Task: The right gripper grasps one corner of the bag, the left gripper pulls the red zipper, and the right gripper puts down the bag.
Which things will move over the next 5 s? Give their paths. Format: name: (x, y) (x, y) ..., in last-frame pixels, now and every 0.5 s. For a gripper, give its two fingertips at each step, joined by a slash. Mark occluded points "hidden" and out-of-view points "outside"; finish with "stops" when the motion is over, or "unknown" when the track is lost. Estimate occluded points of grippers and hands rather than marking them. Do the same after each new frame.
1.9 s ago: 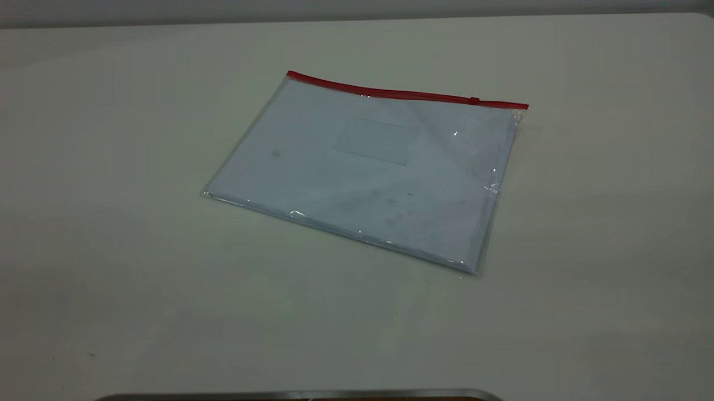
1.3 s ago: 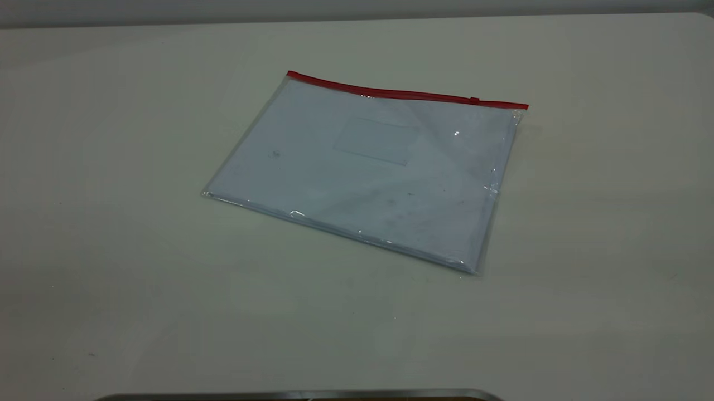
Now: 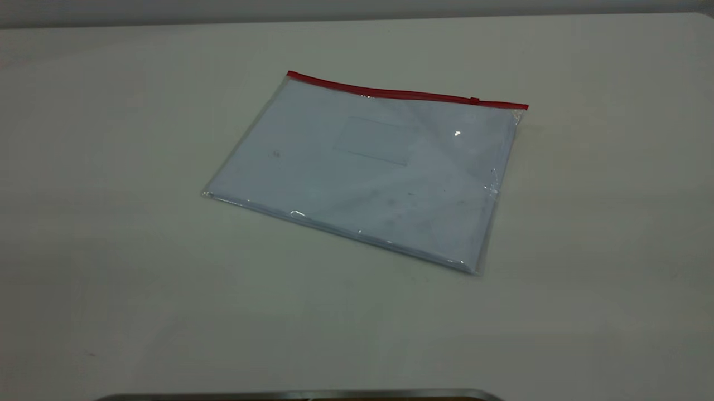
clear plastic bag with red zipper: (373, 168) (373, 168) (373, 168) (373, 168) (373, 168) (373, 168) (370, 165) (333, 166) (297, 200) (277, 220) (277, 221)
robot's left gripper: outside outside outside outside outside outside outside (224, 17)/(243, 30) (316, 58)/(325, 82) (330, 73)/(337, 97) (343, 74)/(349, 91)
robot's right gripper: outside outside outside (607, 53)/(652, 59) (512, 107)/(541, 110) (493, 135)/(518, 135) (468, 122)/(483, 123) (424, 100)/(425, 100) (371, 124)/(371, 123) stops

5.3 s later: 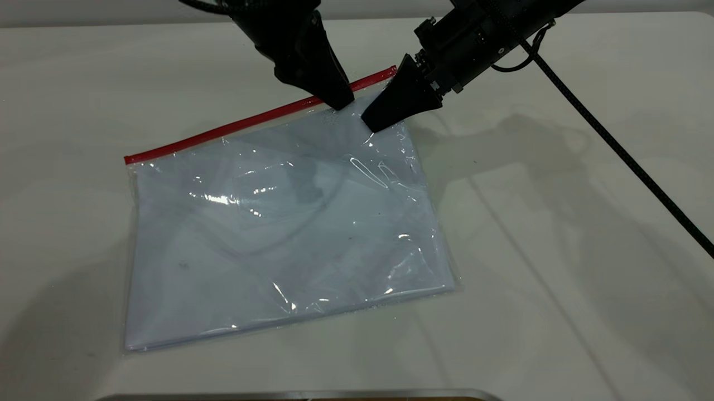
clear plastic bag with red zipper: (277, 221) (326, 193) (376, 166) (417, 151) (424, 170) stops
robot's left gripper: (343, 86)/(348, 102) (345, 93)/(346, 95) (294, 90)/(295, 93) (257, 92)/(258, 94) (231, 65)/(246, 83) outside outside outside outside outside outside
robot's right gripper: (369, 122)/(369, 121) (370, 122)/(370, 121) (441, 57)/(442, 57) (499, 55)/(501, 55) (515, 39)/(536, 35) outside outside outside outside outside outside

